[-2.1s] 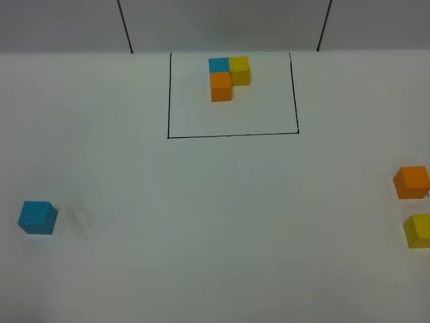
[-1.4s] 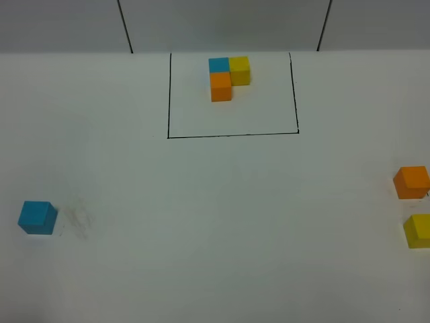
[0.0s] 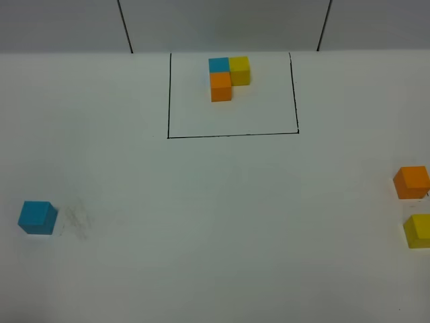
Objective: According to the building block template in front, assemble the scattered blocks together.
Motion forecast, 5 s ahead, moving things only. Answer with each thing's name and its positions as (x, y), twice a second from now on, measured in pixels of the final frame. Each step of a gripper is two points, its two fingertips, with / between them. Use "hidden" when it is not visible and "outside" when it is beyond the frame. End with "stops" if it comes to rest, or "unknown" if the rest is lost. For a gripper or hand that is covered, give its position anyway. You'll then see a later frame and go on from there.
blue cube: (38, 217) (38, 217) (38, 217) (38, 217) (38, 217) (38, 217) (38, 217) (38, 216) (42, 208) (50, 194) (65, 188)
left gripper: outside outside outside (13, 211)/(20, 190) (41, 214)/(47, 193) (46, 218)/(52, 199) (46, 223)/(51, 203) (45, 224)/(50, 205) (45, 216)/(52, 197) (49, 207)/(57, 183) (70, 204)/(67, 174)

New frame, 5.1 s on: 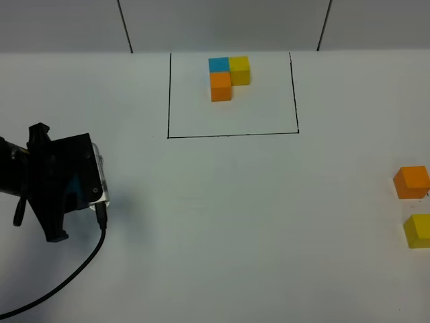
blue cube: (69, 186) (80, 180) (104, 168) (134, 153) (164, 152) (175, 160) (173, 160) (184, 161) (191, 162) (198, 164) (199, 165)
left gripper: (75, 203)/(69, 172) (86, 196)/(81, 165) (110, 184)/(104, 153) (143, 169)/(134, 139) (174, 168)/(164, 139) (183, 177)/(175, 147) (179, 176)/(174, 147) (190, 175)/(185, 147) (198, 177)/(192, 149) (205, 179)/(198, 151) (206, 180)/(198, 152)

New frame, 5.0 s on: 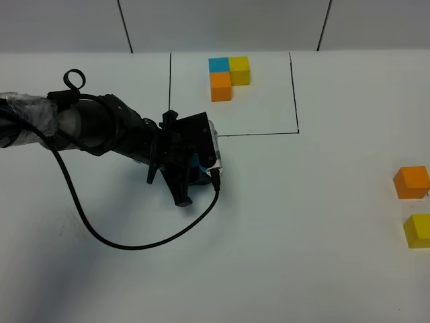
left gripper: (206, 180)/(198, 152) (210, 184)/(198, 145) (210, 177)/(198, 138) (205, 163)/(198, 123) (201, 161)/(200, 132) (195, 155)/(197, 133) (168, 136)/(169, 117) (99, 137)/(102, 117) (41, 163)/(46, 141) outside outside

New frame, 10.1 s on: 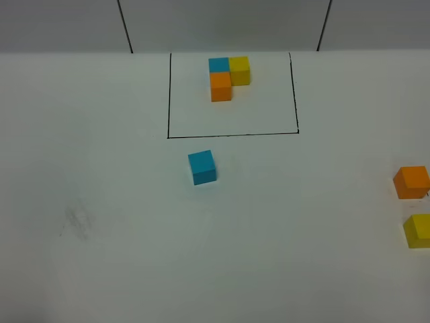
yellow cube: (421, 231) (421, 231) (421, 231) (421, 231) (421, 231) (421, 231) (421, 231) (421, 231) (421, 231) (422, 227) (418, 207)
right gripper: outside outside outside outside outside (427, 229)/(423, 212) (414, 233)/(408, 213) (400, 237)/(393, 215) (404, 240)/(398, 218) (410, 239)/(404, 218) (412, 223)/(413, 195)

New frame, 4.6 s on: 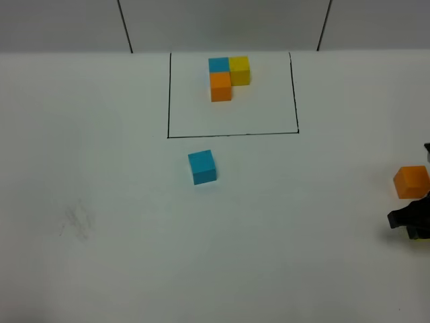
yellow cube: (423, 224) (415, 200) (410, 193) (404, 190) (381, 193) (372, 176) (345, 152) (298, 139) (257, 151) (243, 152) (238, 148)
right gripper: (413, 236)/(407, 215) (411, 218)/(415, 188) (413, 213)/(412, 178) (409, 209)/(403, 175) (385, 213)/(382, 178) (375, 196)/(373, 161) (350, 171)/(345, 137) (306, 158)/(298, 125) (266, 167)/(255, 138) (251, 168)/(243, 139) (245, 163)/(239, 135)

